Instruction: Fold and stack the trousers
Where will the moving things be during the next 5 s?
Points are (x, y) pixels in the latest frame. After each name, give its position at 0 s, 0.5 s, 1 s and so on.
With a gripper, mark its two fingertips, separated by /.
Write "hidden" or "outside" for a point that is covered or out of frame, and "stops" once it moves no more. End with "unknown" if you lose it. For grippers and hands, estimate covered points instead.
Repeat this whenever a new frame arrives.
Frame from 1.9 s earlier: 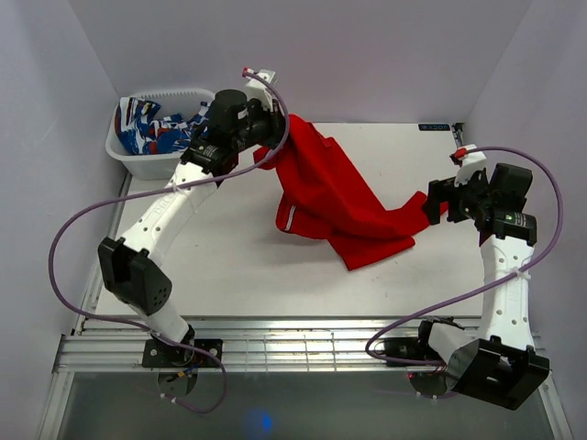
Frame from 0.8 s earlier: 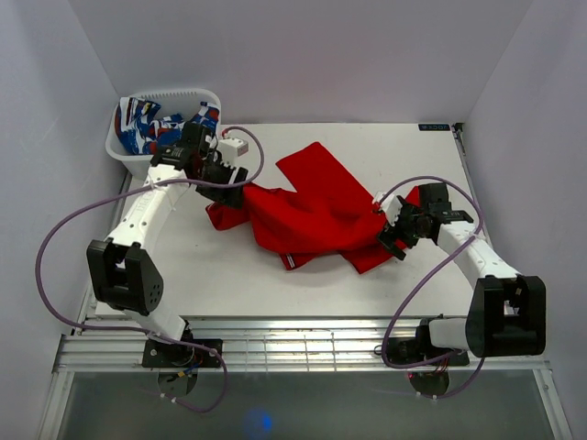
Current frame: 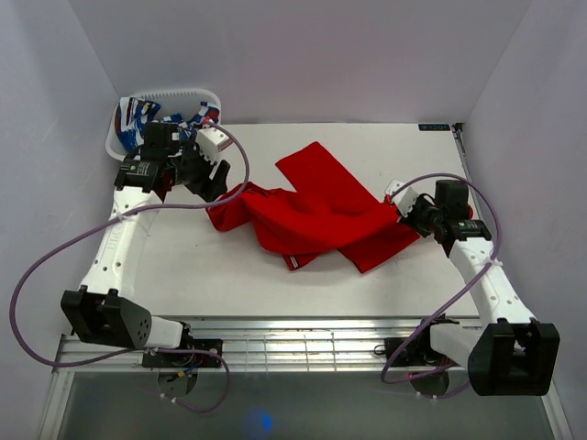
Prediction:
red trousers: (319, 214) (312, 218) (292, 222) (287, 226) (287, 228) (287, 228) (287, 228) (290, 228) (296, 220) (284, 234) (274, 244)
robot's left gripper: (210, 174)/(227, 190) (218, 195)/(234, 207) (197, 217)/(197, 217) (158, 234)/(178, 234) (230, 205)/(241, 223) (254, 211)/(261, 231) (243, 220)/(244, 241) (236, 218)/(236, 218) (205, 187)/(205, 187) (178, 210)/(179, 210) (137, 211)/(148, 205)
robot's right gripper: (410, 217)/(410, 217) (455, 233)/(455, 233) (452, 244)/(452, 244) (442, 268)/(451, 246) (405, 177)/(421, 158) (352, 173)/(365, 161) (340, 183)/(346, 176) (348, 186)/(348, 186) (398, 161)/(398, 161) (360, 183)/(360, 181) (373, 161)/(392, 140)

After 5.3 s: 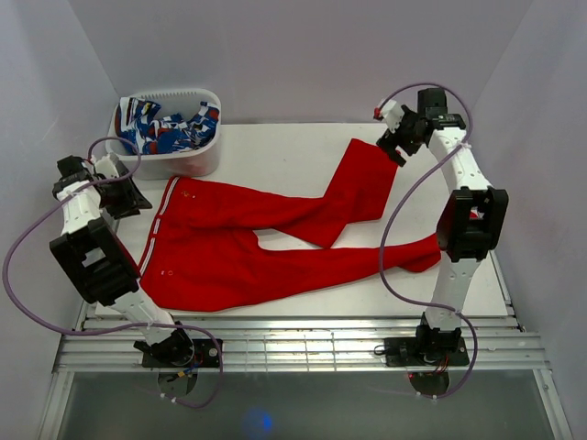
red trousers: (273, 240) (273, 240) (273, 240) (273, 241) (278, 243) (286, 244) (287, 244) (284, 243) (282, 244) (283, 246) (287, 245)
robot's left gripper: (140, 211)/(151, 205) (153, 207)/(162, 202) (153, 206)/(162, 201) (151, 202)/(160, 196) (155, 206)/(163, 202) (173, 197)/(180, 199) (307, 197)/(307, 211) (386, 218)/(386, 231) (365, 228)/(365, 241) (316, 194)/(319, 205) (279, 209)/(279, 209)
robot's right gripper: (390, 159)/(405, 138) (393, 179)/(398, 154) (380, 173)/(385, 152) (385, 181)/(393, 161) (410, 204)/(412, 202) (443, 217)/(443, 217) (437, 218)/(437, 218) (416, 205)/(416, 205) (453, 192)/(453, 192) (483, 200)/(483, 200) (506, 203)/(506, 203)

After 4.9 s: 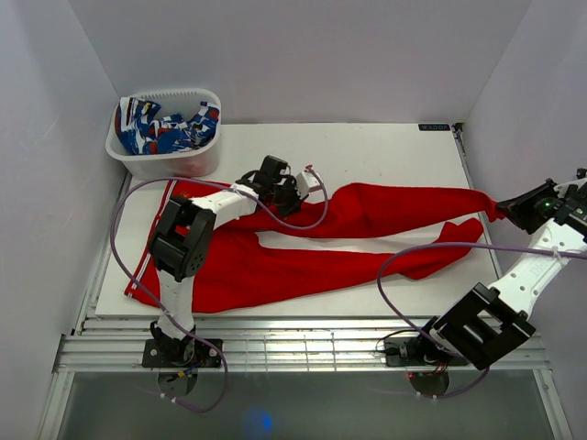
red trousers: (289, 244) (283, 248) (281, 248) (281, 247) (277, 247) (267, 245) (263, 242) (263, 242) (263, 242) (265, 240) (267, 231)
robot's left gripper: (298, 209)/(298, 210) (249, 202)/(255, 207) (157, 187)/(168, 189) (142, 205)/(160, 200) (156, 205)/(163, 201) (126, 212)/(126, 212) (118, 201)/(130, 193) (132, 208)/(149, 208) (148, 237)/(167, 238) (150, 245)/(163, 245) (158, 255)/(158, 255)
robot's right gripper: (499, 205)/(499, 205) (479, 210)/(479, 210) (467, 205)/(467, 205) (455, 192)/(455, 192) (446, 197)/(446, 197) (444, 197)/(444, 197) (432, 166)/(458, 163) (436, 205)/(453, 188) (437, 232)/(442, 210) (443, 225)/(443, 225) (488, 220)/(488, 220)

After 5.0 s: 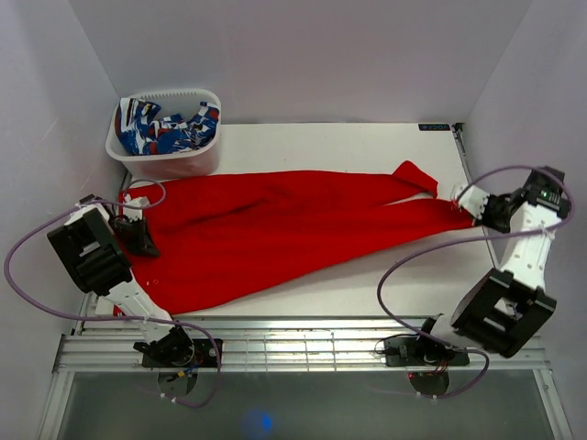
red trousers: (267, 231) (282, 244) (283, 244) (283, 244) (283, 244) (287, 245) (292, 247) (295, 248) stops
robot's left gripper: (158, 255)/(158, 255) (139, 245)/(156, 244) (148, 260)/(164, 261) (150, 259)/(167, 258) (150, 258)/(166, 257) (150, 257)/(166, 256) (149, 254)/(164, 253) (153, 256)/(168, 255) (145, 246)/(162, 244) (148, 247)/(165, 246) (154, 246)/(169, 244)
robot's right gripper: (488, 221)/(488, 221) (487, 245)/(497, 217) (427, 208)/(442, 196) (408, 182)/(426, 170) (417, 192)/(431, 176) (429, 196)/(434, 189) (455, 177)/(455, 177) (462, 186)/(462, 186) (450, 191)/(460, 168) (446, 189)/(465, 169) (448, 209)/(470, 198)

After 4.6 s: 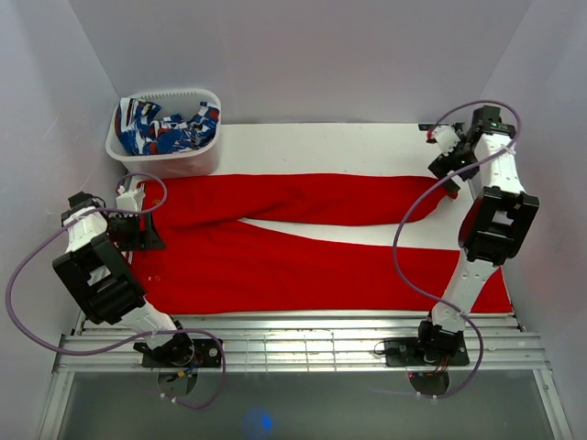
red trousers: (297, 247) (297, 247) (297, 247) (297, 247) (301, 246) (307, 244) (313, 252) (313, 253) (310, 254) (305, 258) (304, 259)
robot's left gripper: (148, 247)/(165, 246) (154, 246)/(169, 244) (155, 247)/(170, 244) (159, 253)/(174, 250) (159, 252)/(173, 250) (158, 246)/(173, 246) (160, 247)/(175, 248) (142, 226)/(160, 227) (143, 269)/(157, 268) (116, 263)/(133, 262) (146, 249)/(159, 247)
robot's right gripper: (449, 191)/(469, 172) (447, 207)/(468, 196) (455, 175)/(461, 172) (448, 191)/(459, 181) (459, 186)/(459, 186) (503, 156)/(503, 156) (495, 202)/(495, 202) (461, 196)/(474, 173) (427, 249)/(435, 235) (409, 214)/(416, 205) (403, 237)/(408, 230)

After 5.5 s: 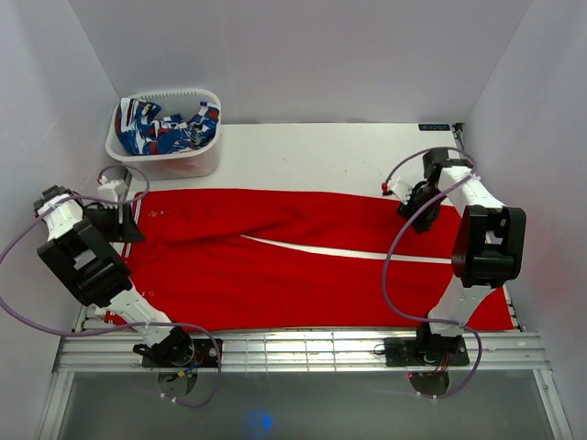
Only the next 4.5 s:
red trousers: (304, 262) (304, 262) (304, 263) (304, 263) (304, 265) (304, 265) (304, 265) (302, 261) (296, 258) (289, 281)
robot's left gripper: (132, 238)/(146, 238) (134, 188)/(149, 194) (134, 178)/(150, 183) (142, 193)/(153, 197) (148, 201)/(148, 201) (149, 197)/(149, 197) (149, 197)/(149, 197) (144, 189)/(144, 189) (111, 171)/(111, 171) (96, 250)/(96, 250)
robot's right gripper: (417, 233)/(421, 223) (436, 195)/(447, 173) (450, 203)/(460, 181) (452, 213)/(460, 192) (447, 216)/(454, 195) (444, 207)/(451, 185) (448, 213)/(451, 203) (454, 203)/(454, 203) (482, 196)/(482, 196) (495, 274)/(495, 274)

